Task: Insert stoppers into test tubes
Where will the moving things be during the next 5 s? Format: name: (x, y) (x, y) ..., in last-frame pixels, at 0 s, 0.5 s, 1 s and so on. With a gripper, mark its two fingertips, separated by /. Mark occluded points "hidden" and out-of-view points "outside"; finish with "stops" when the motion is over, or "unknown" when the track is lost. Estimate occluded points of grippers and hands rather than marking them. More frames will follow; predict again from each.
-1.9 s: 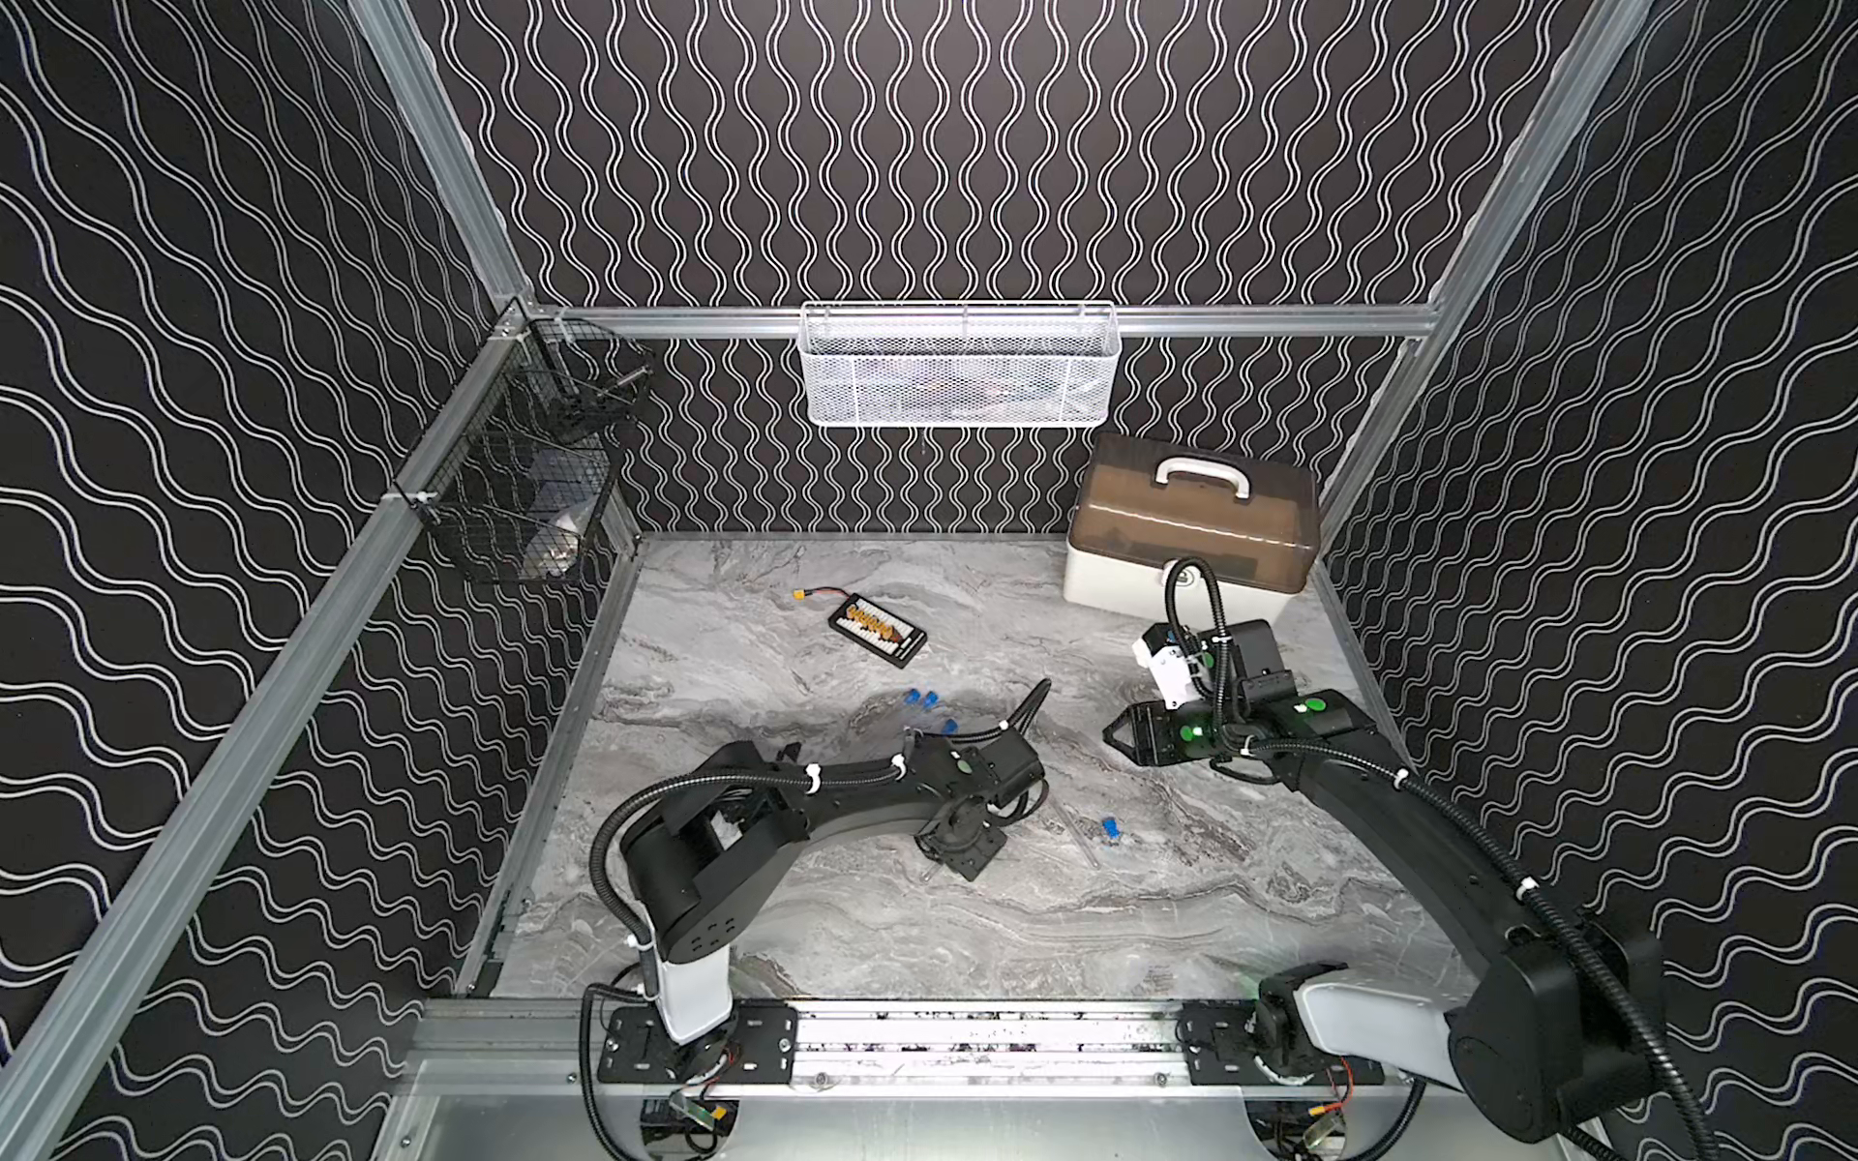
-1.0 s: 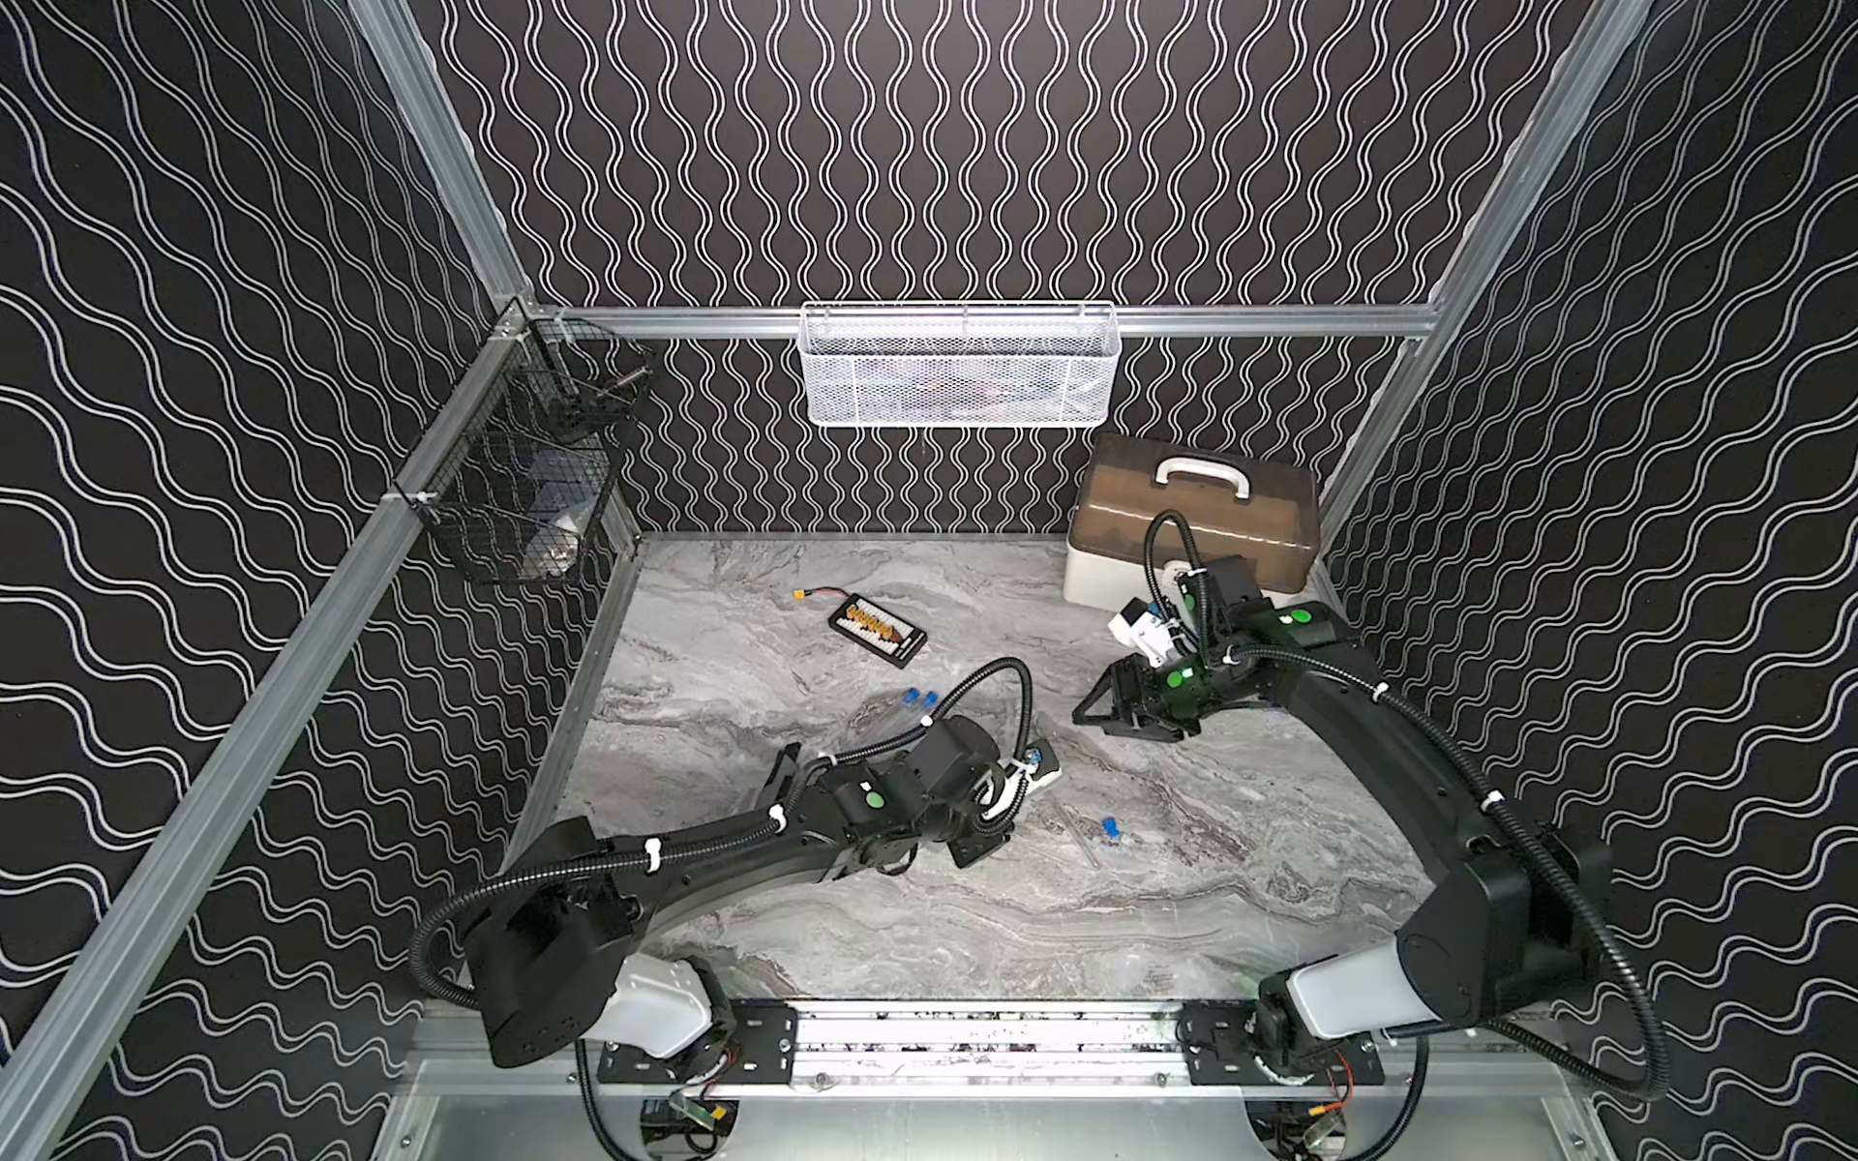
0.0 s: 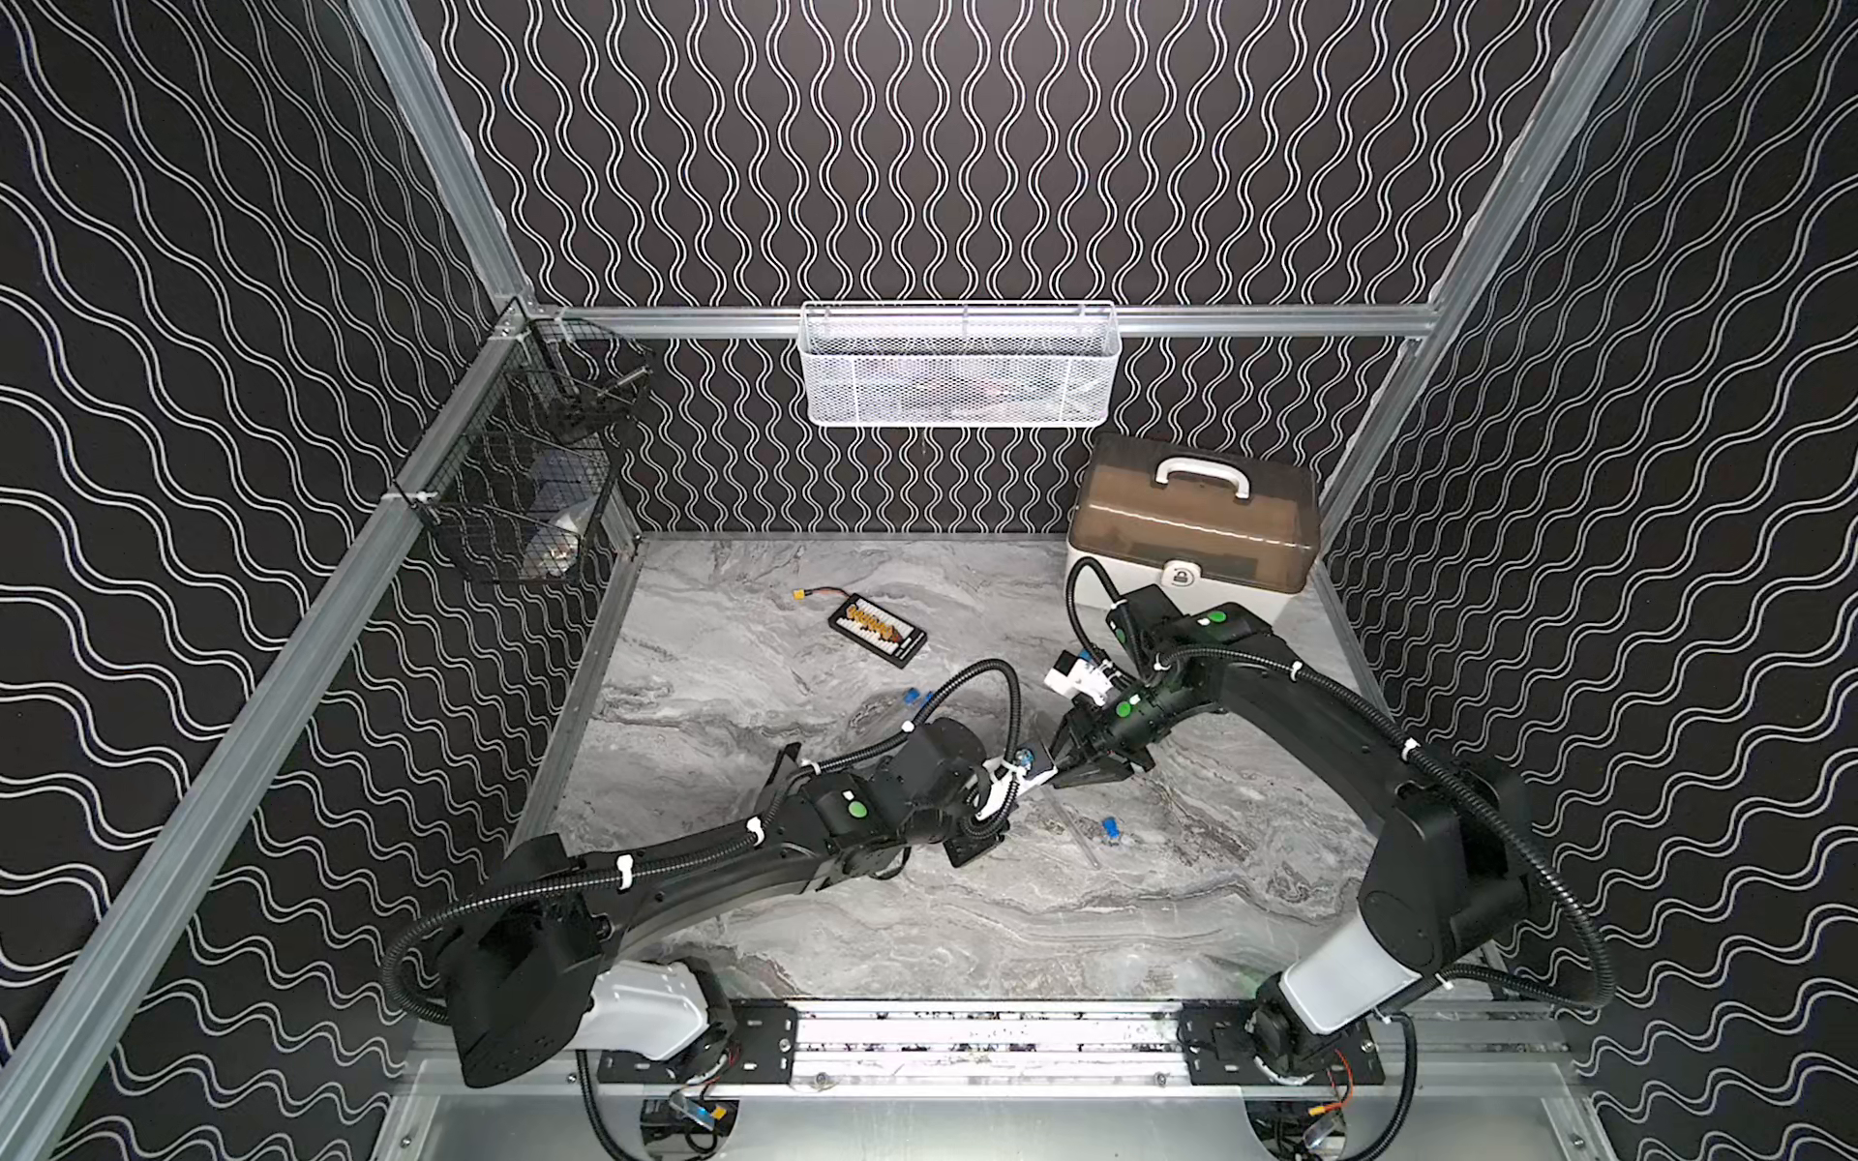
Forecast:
blue stopper: (1109, 827) (1109, 827) (1109, 827) (1109, 827) (1109, 827) (1109, 827) (1109, 827) (1105, 801) (1101, 775) (1097, 749) (1097, 757)
robot's left gripper: (1009, 795)/(1014, 807) (1008, 794)/(1014, 807) (1008, 790)/(1018, 812) (1010, 793)/(1016, 806) (978, 783)/(986, 793) (941, 764)/(950, 772) (942, 768)/(951, 776) (941, 769)/(950, 777) (940, 769)/(949, 777) (924, 762)/(934, 770) (923, 762)/(932, 770)
robot's right gripper: (1040, 779)/(1053, 784) (1042, 779)/(1049, 782) (1040, 780)/(1045, 782) (1035, 776)/(1050, 783) (1079, 731)/(1105, 736) (1101, 750)/(1129, 751) (1098, 826)/(1123, 826) (1100, 831)/(1120, 830) (1108, 822)/(1116, 822) (1094, 745)/(1104, 753) (1096, 768)/(1100, 779)

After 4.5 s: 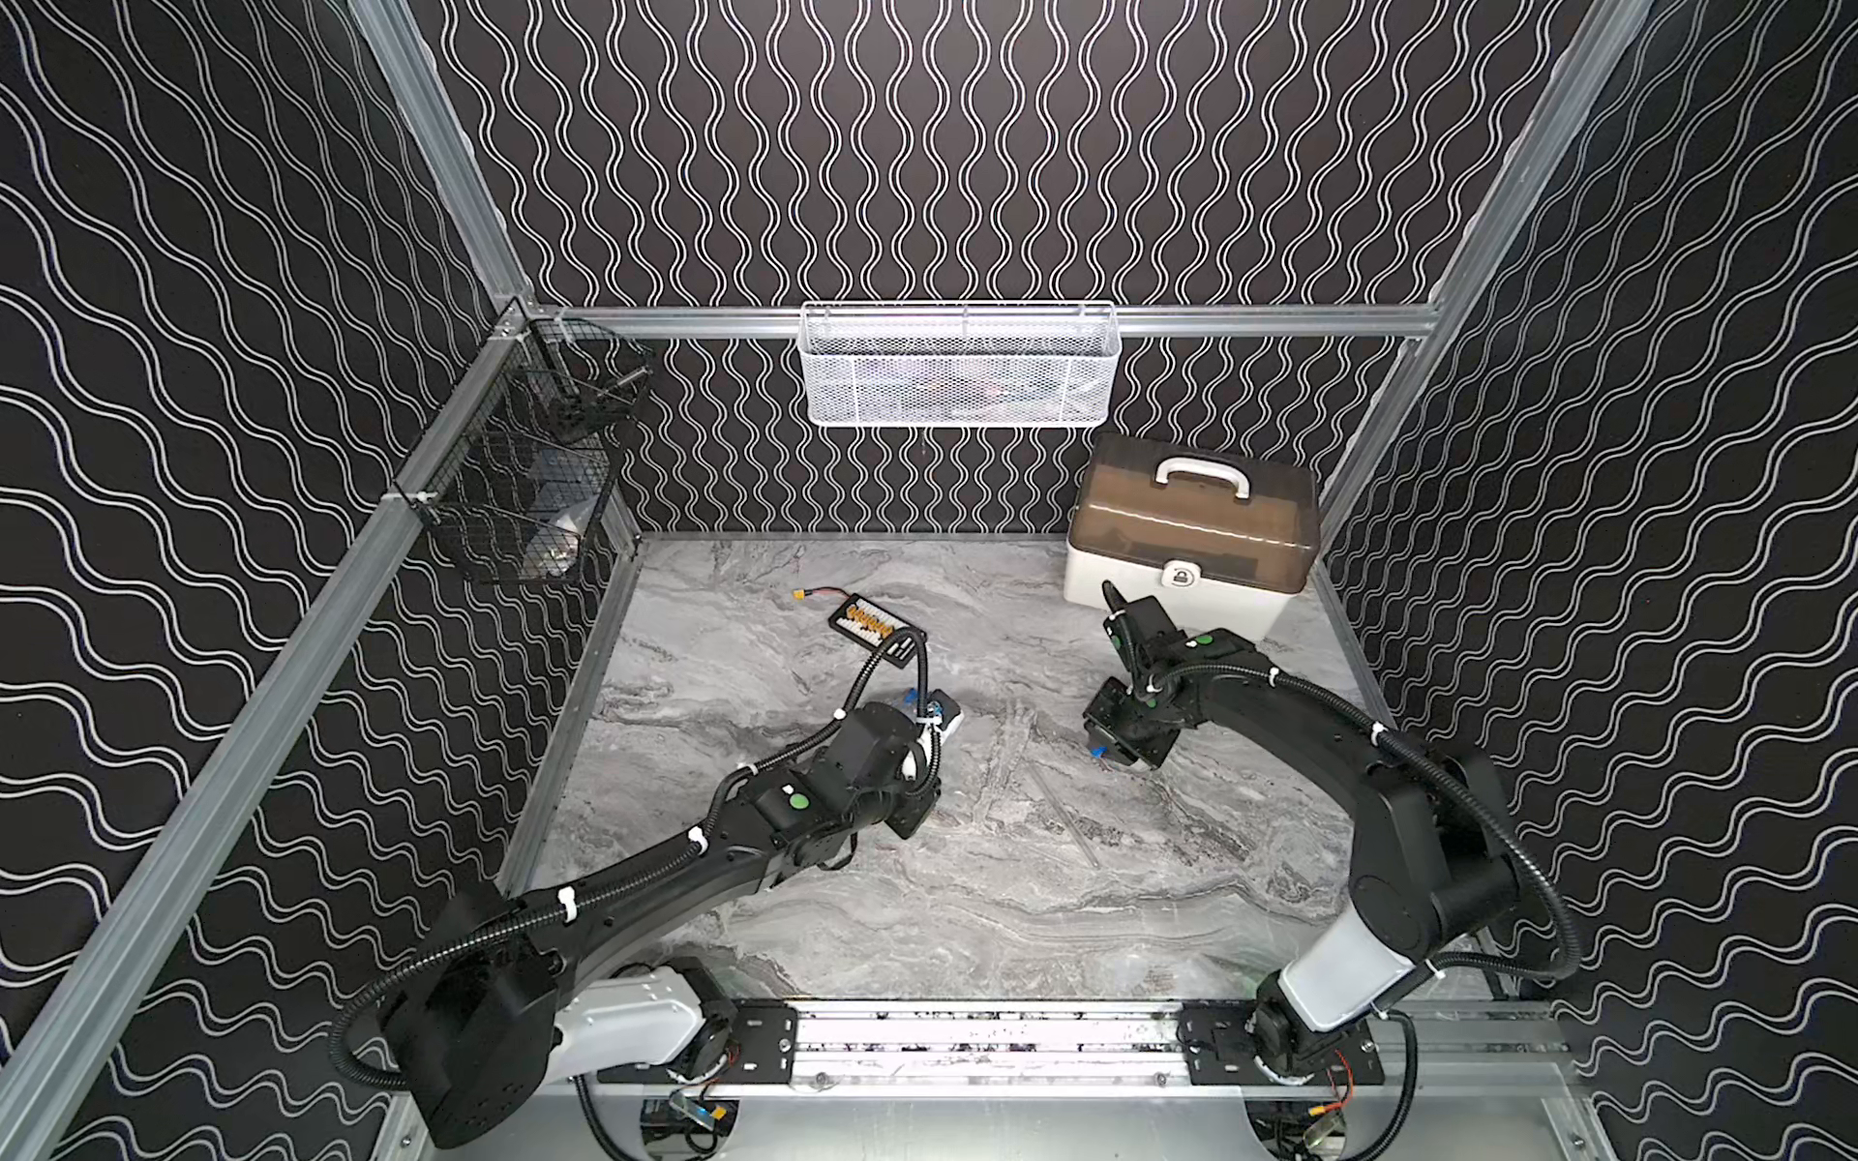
blue stopper: (1097, 749) (1097, 757) (1097, 765) (1097, 773) (1097, 775) stops
robot's right gripper: (1094, 745)/(1104, 753) (1096, 768)/(1100, 779) (1097, 758)/(1107, 788) (1160, 677)/(1188, 708) (1116, 773)/(1128, 742) (1099, 785)/(1099, 757) (1106, 795)/(1104, 775) (1101, 793)/(1100, 775) stops

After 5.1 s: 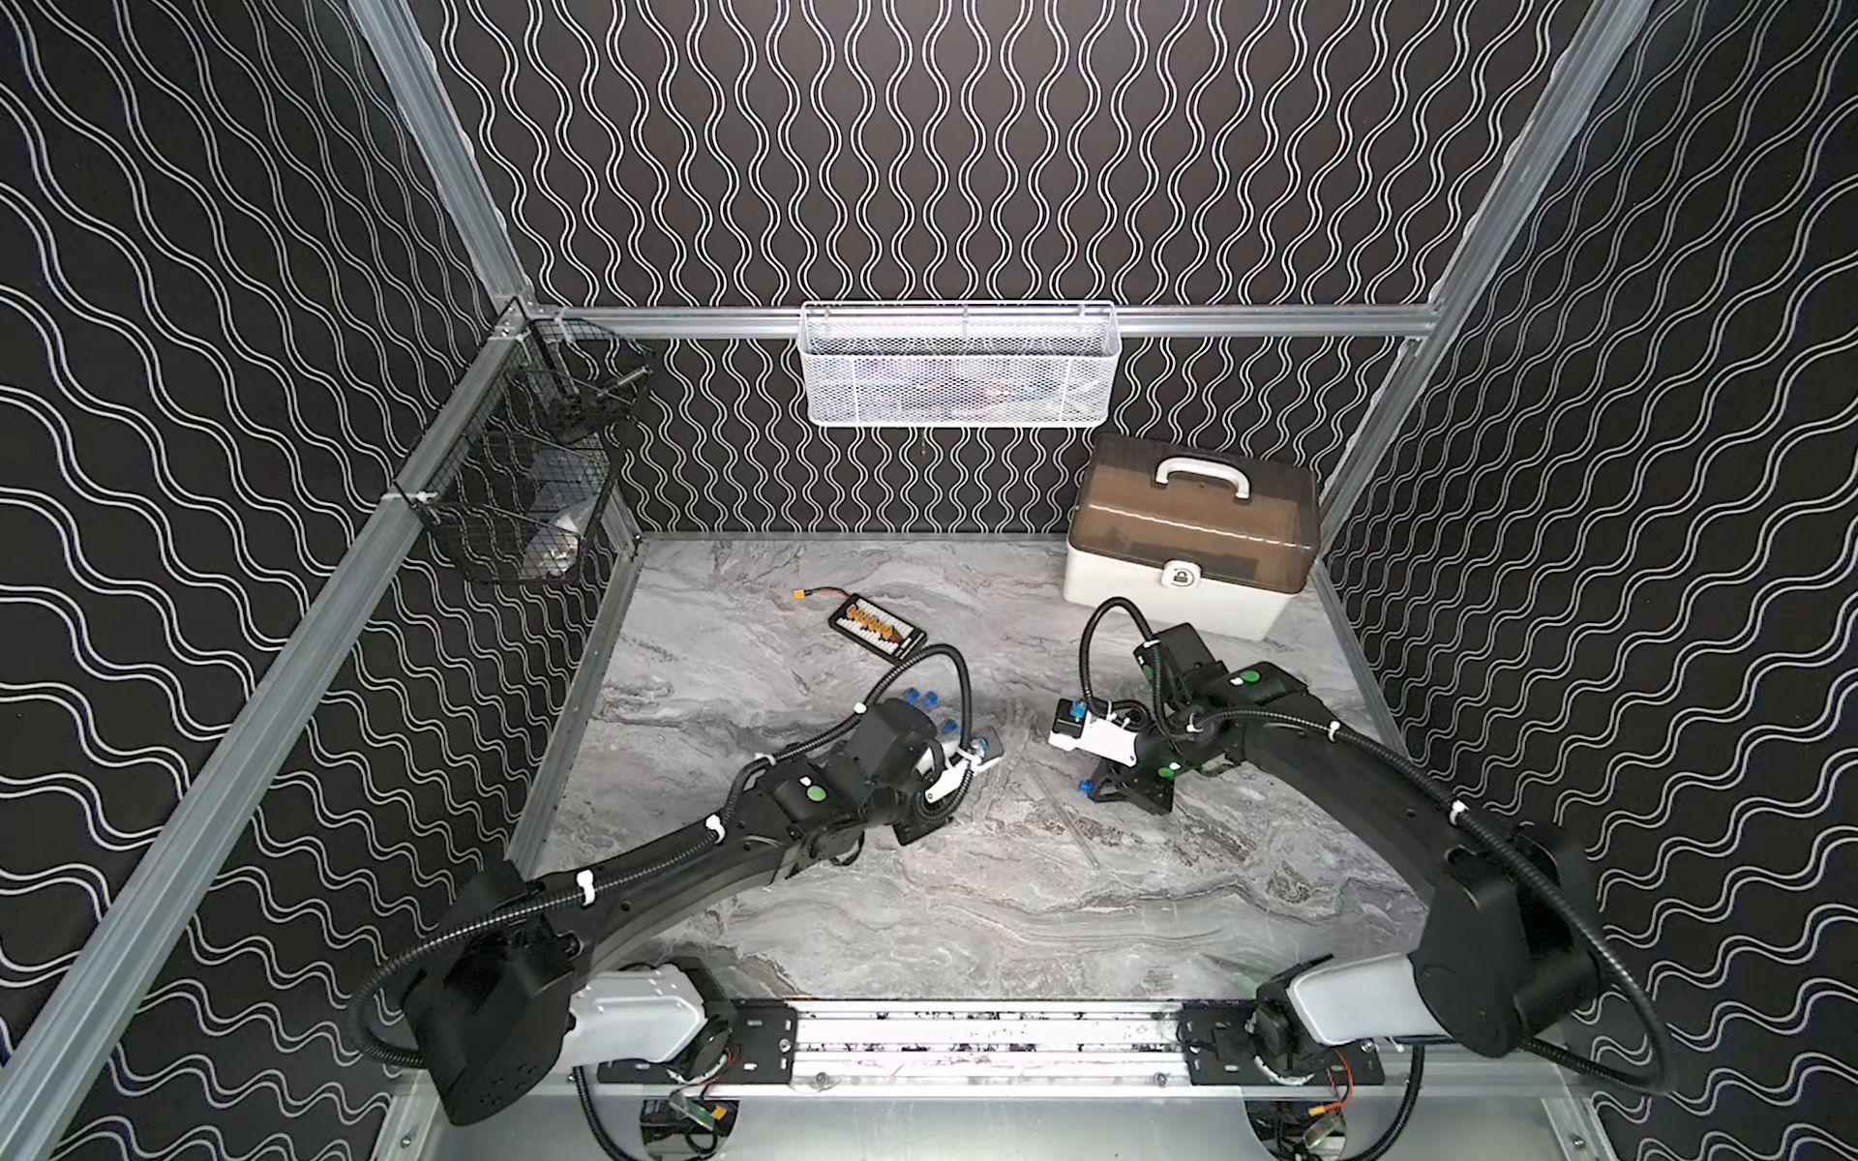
blue stopper: (1089, 787) (1075, 802) (1062, 818) (1057, 826) (1057, 827) (1060, 825) (1062, 827) (1052, 829) hidden (1063, 856) (1026, 792)
clear test tube: hidden hidden (999, 833) (999, 834) (999, 836) (1002, 836) hidden hidden hidden (1002, 862) (969, 810)
robot's left gripper: (950, 772)/(956, 784) (982, 810)/(983, 824) (983, 807)/(983, 821) (983, 806)/(983, 820) (984, 807)/(983, 821) (986, 805)/(986, 818) (991, 800)/(988, 812) (987, 800)/(984, 813) (988, 827)/(986, 840) (984, 827)/(982, 840) (961, 810)/(961, 823)
robot's right gripper: (1093, 794)/(1094, 786) (1081, 817)/(1082, 808) (1070, 826)/(1071, 818) (1067, 831)/(1068, 823) (1065, 827)/(1066, 820) (1067, 829)/(1067, 823) (1066, 831)/(1066, 826) (1057, 831)/(1058, 826) (1056, 852)/(1056, 846) (1051, 848)/(1052, 834) (1079, 778)/(1097, 750)

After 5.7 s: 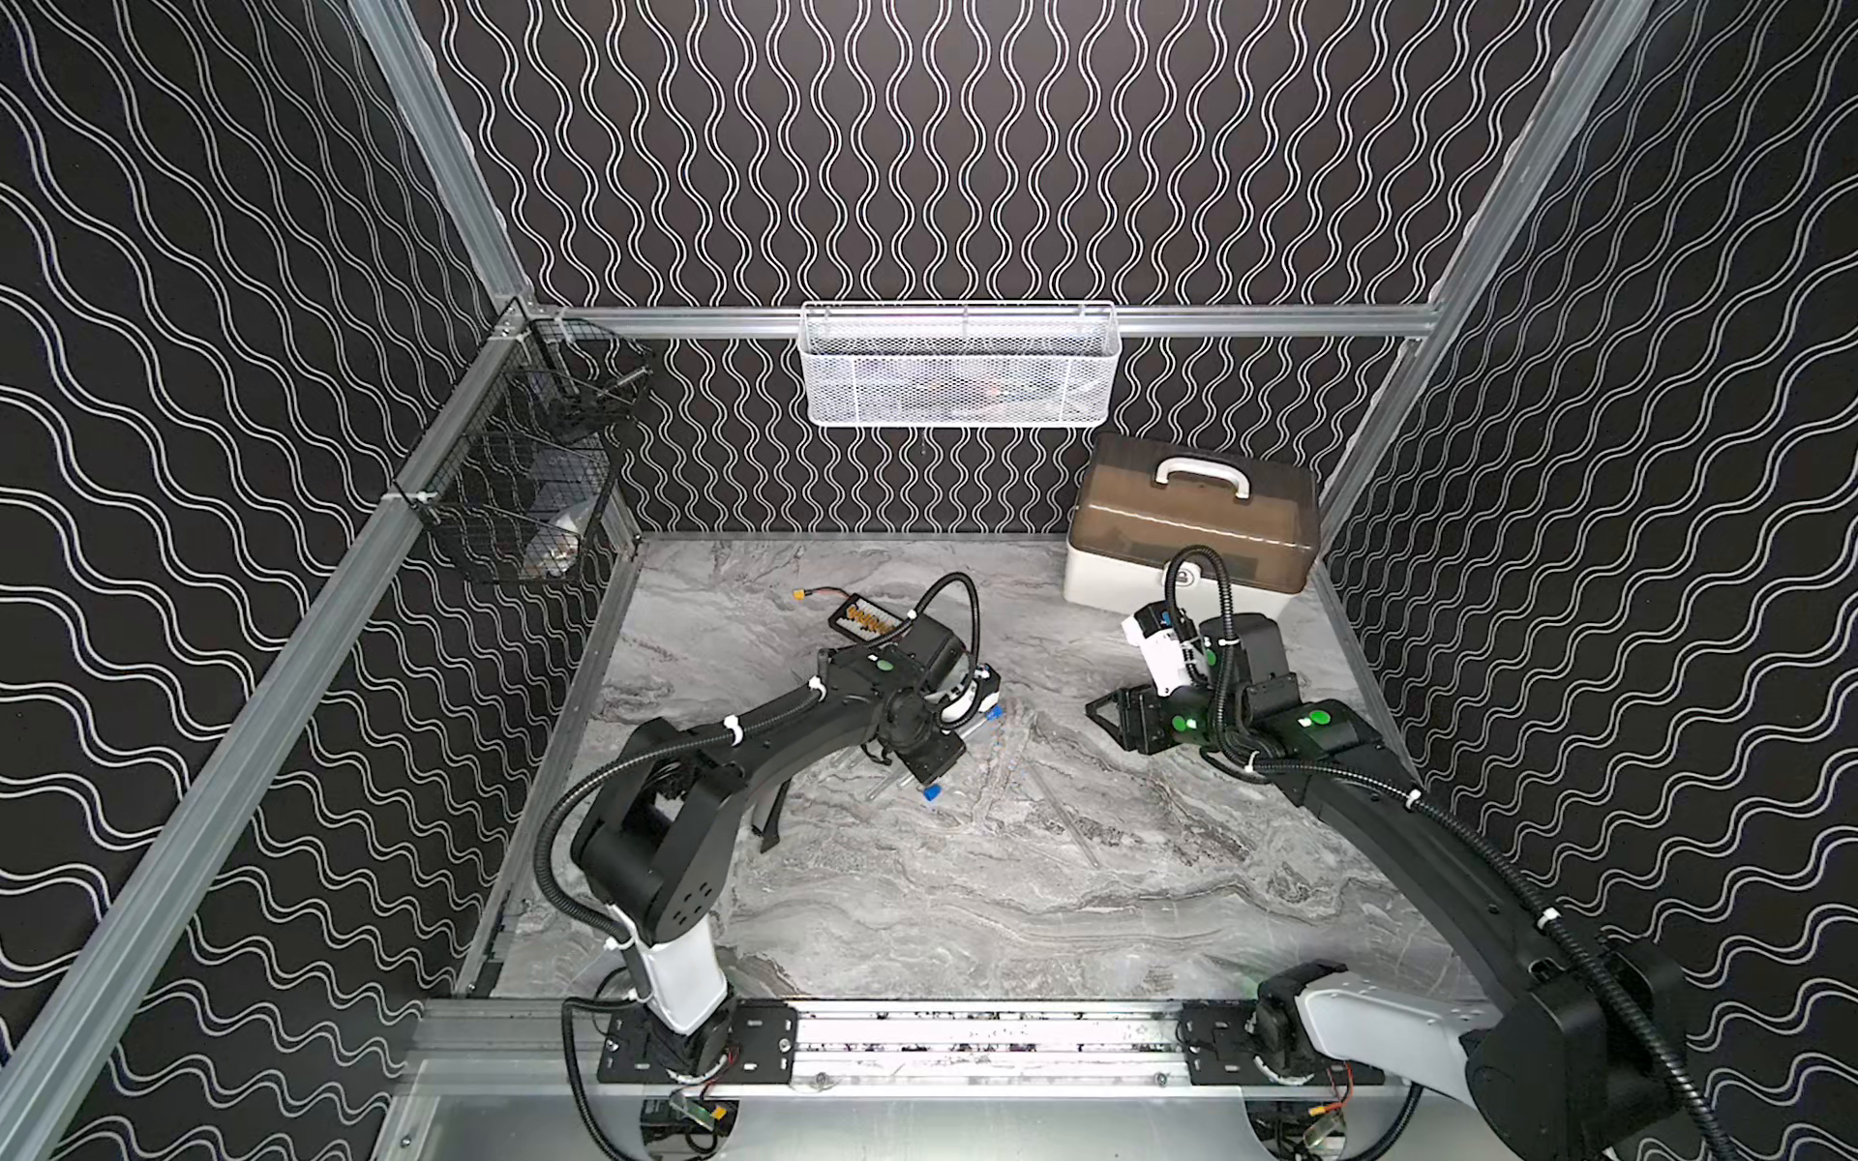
clear test tube: (1031, 769) (1031, 769) (1031, 769) (1031, 769) (1031, 769) (1031, 769) (1031, 769) (1031, 769) (1034, 771) (1043, 751) (1027, 695)
robot's left gripper: (940, 755)/(946, 763) (940, 764)/(947, 771) (938, 765)/(945, 773) (936, 762)/(945, 773) (944, 737)/(958, 753) (925, 715)/(944, 728) (894, 707)/(916, 714) (875, 697)/(894, 702) (871, 694)/(890, 699) (883, 694)/(909, 701) (972, 689)/(1000, 705)
robot's right gripper: (1089, 709)/(1122, 699) (1088, 712)/(1121, 702) (1088, 714)/(1120, 704) (1089, 717)/(1122, 705) (1090, 728)/(1123, 716) (1046, 786)/(1077, 770) (1040, 801)/(1067, 790) (1045, 805)/(1061, 798) (1051, 803)/(1058, 800) (1050, 747)/(1057, 746) (1015, 677)/(1020, 676)

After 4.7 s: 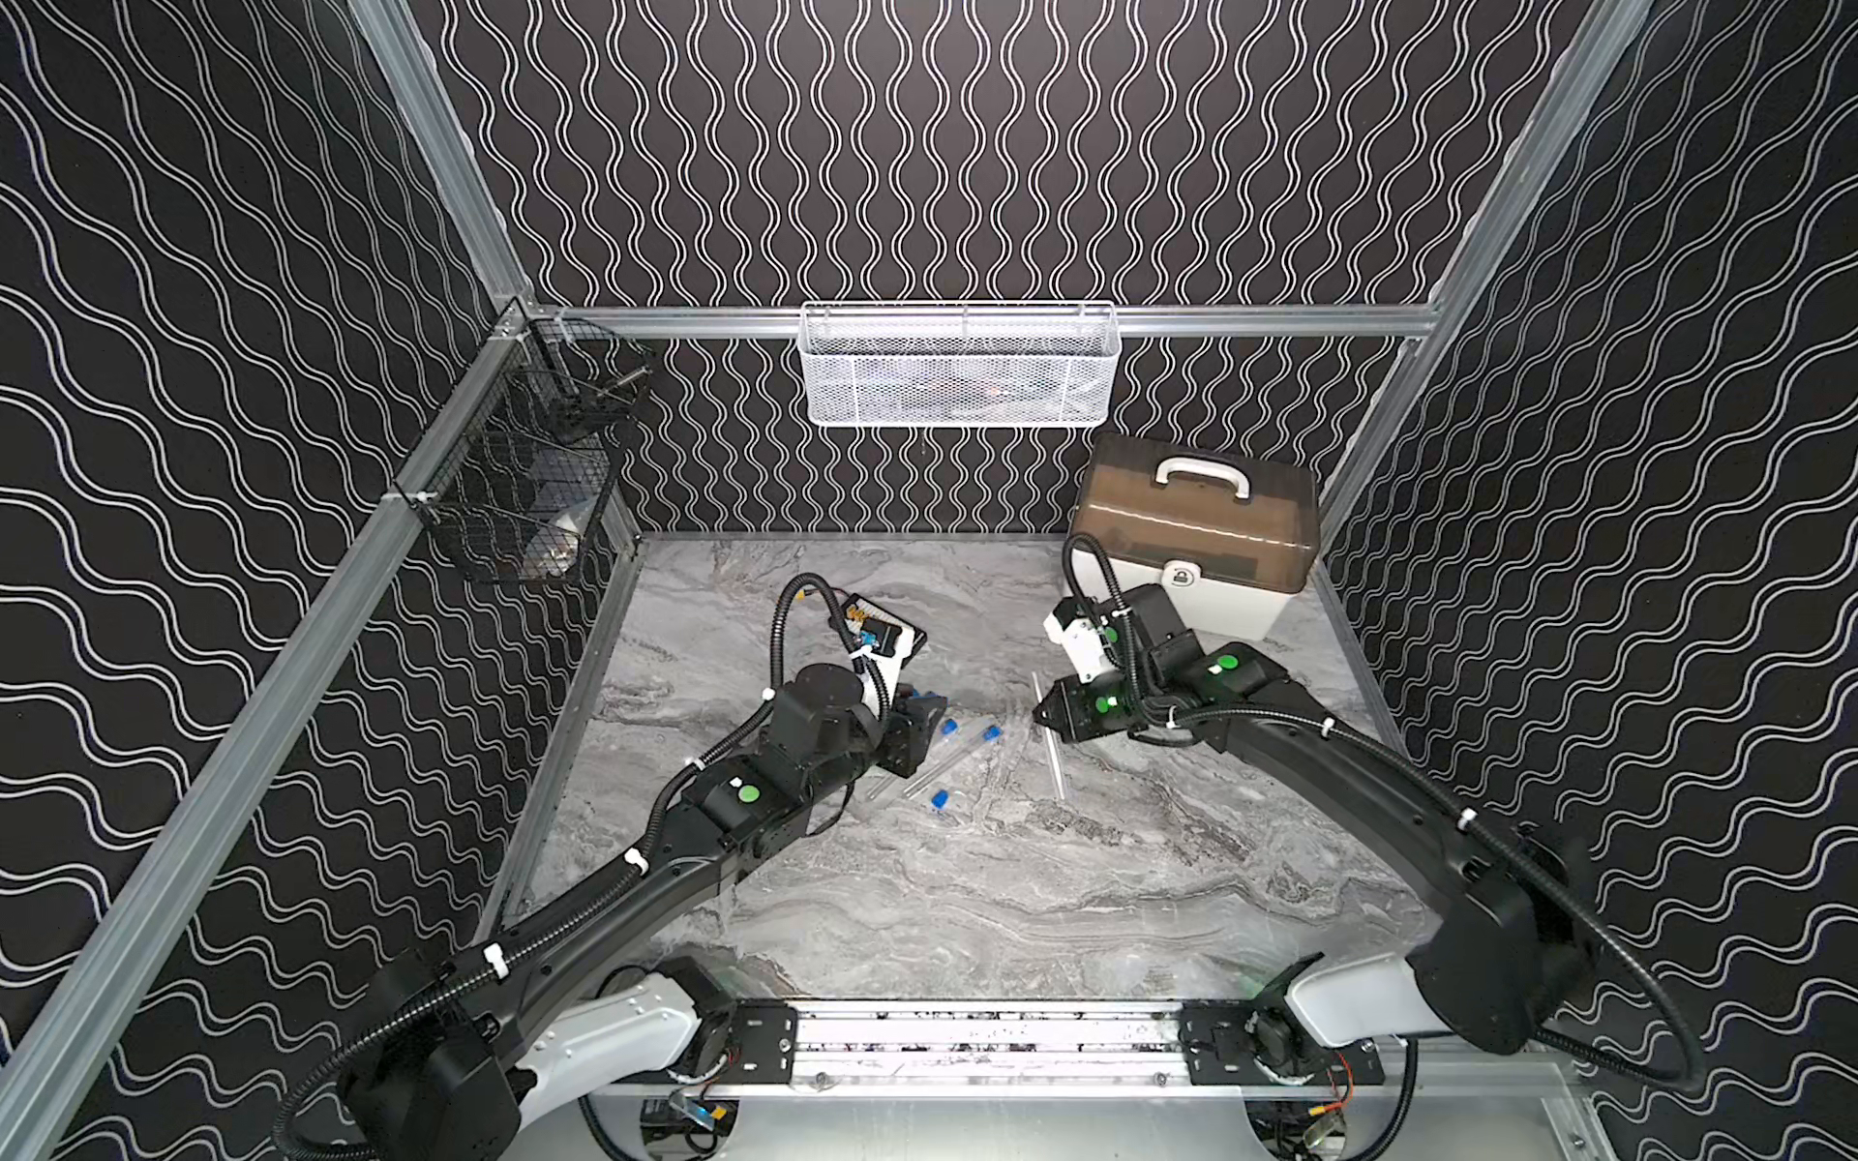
clear test tube: (1048, 737) (1013, 668) (1009, 663) (989, 664) (964, 668) hidden hidden hidden hidden hidden hidden
robot's left gripper: (912, 689)/(945, 701) (996, 691)/(1021, 707) (1017, 688)/(1030, 696) (1018, 684)/(1024, 687) (968, 687)/(978, 690) (838, 707)/(849, 707) (803, 714)/(815, 713) (777, 735)/(790, 734) stops
robot's right gripper: (1038, 715)/(1045, 713) (1006, 664)/(1011, 662) (1002, 656)/(1007, 654) (1001, 651)/(1005, 650) (1023, 639)/(1049, 633) (988, 740)/(1008, 720) (953, 731)/(986, 739) (945, 773)/(975, 794) (935, 797)/(955, 812) stops

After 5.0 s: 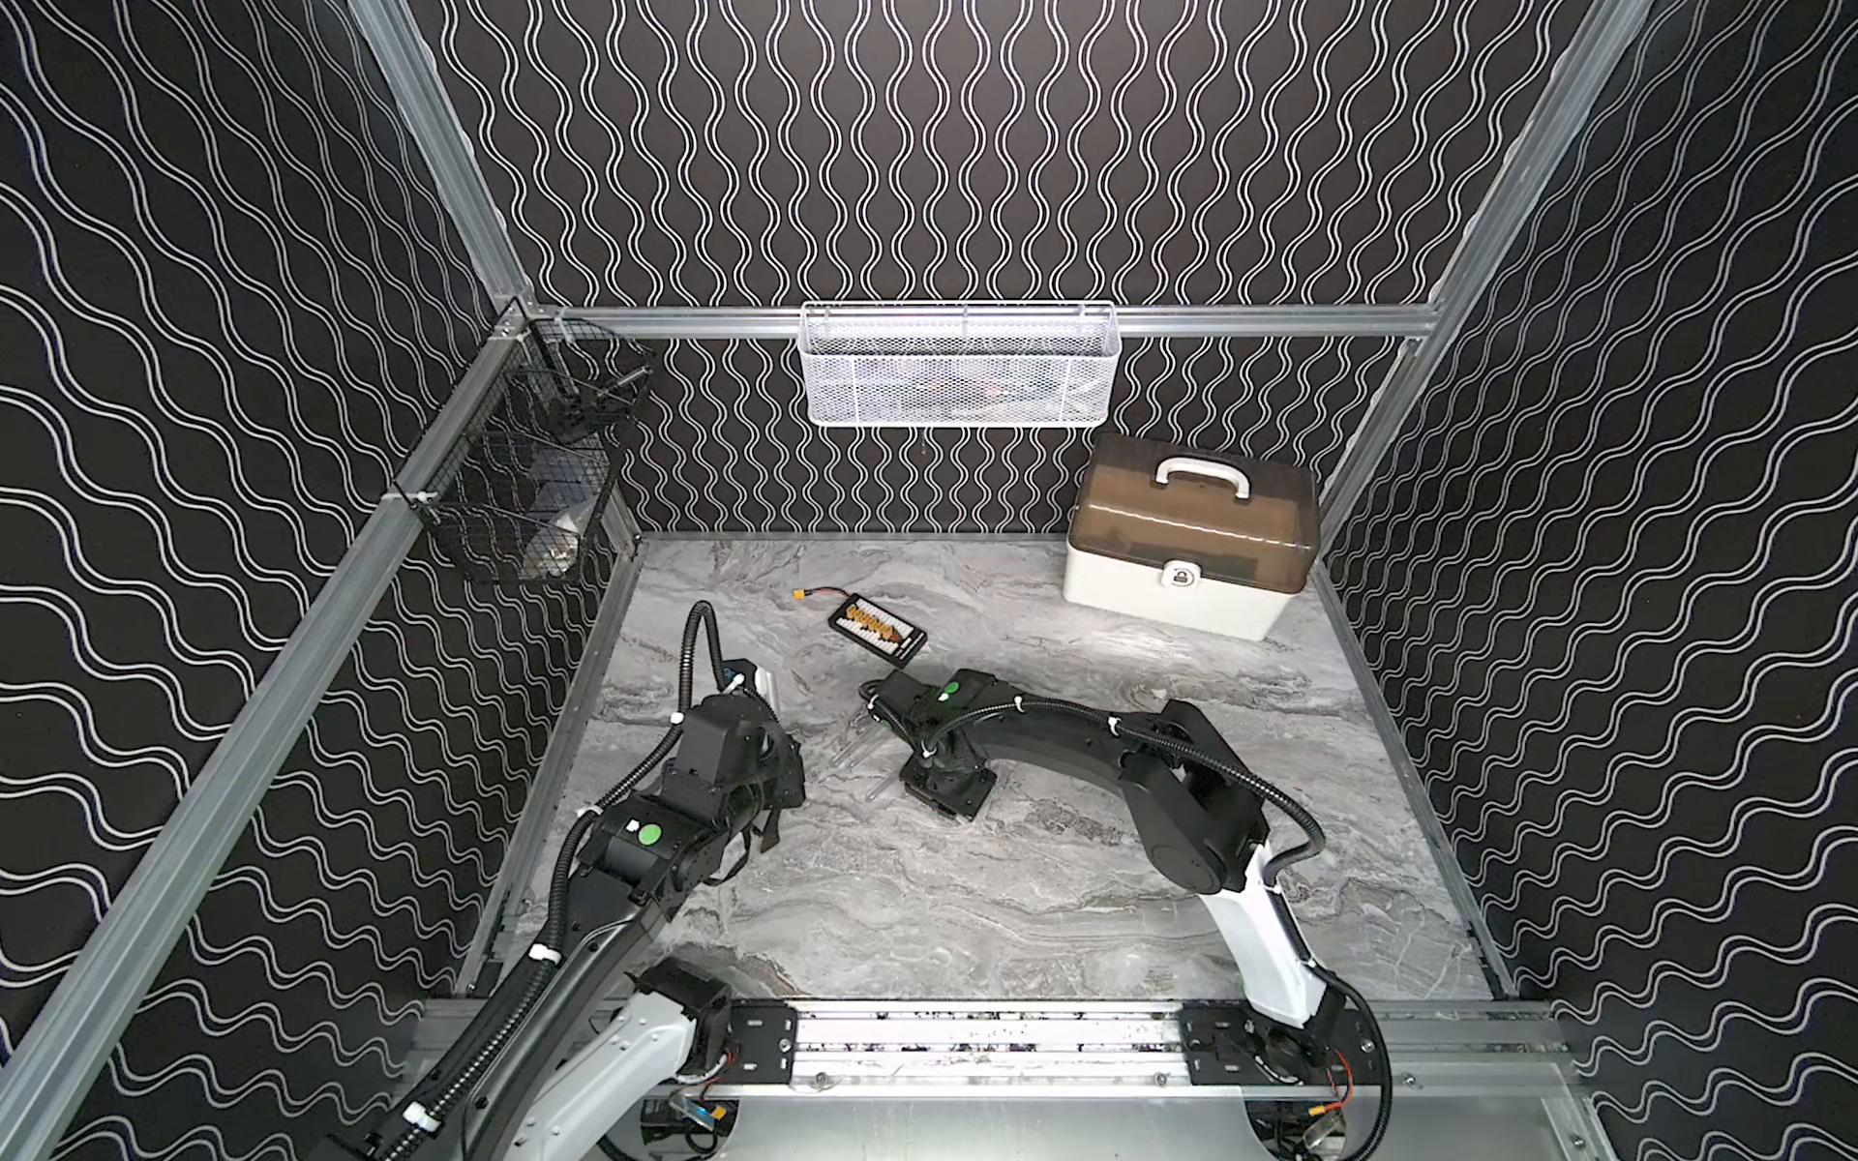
robot's left gripper: (776, 746)/(789, 745) (779, 744)/(792, 744) (783, 738)/(796, 738) (795, 735)/(807, 737) (802, 728)/(813, 731) stops
robot's right gripper: (940, 804)/(949, 809) (969, 785)/(977, 787) (1018, 770)/(1026, 766) (1014, 839)/(1019, 830) (1014, 858)/(1021, 841) (1016, 866)/(1024, 842) (1015, 868)/(1024, 841) (1016, 872)/(1024, 844) stops

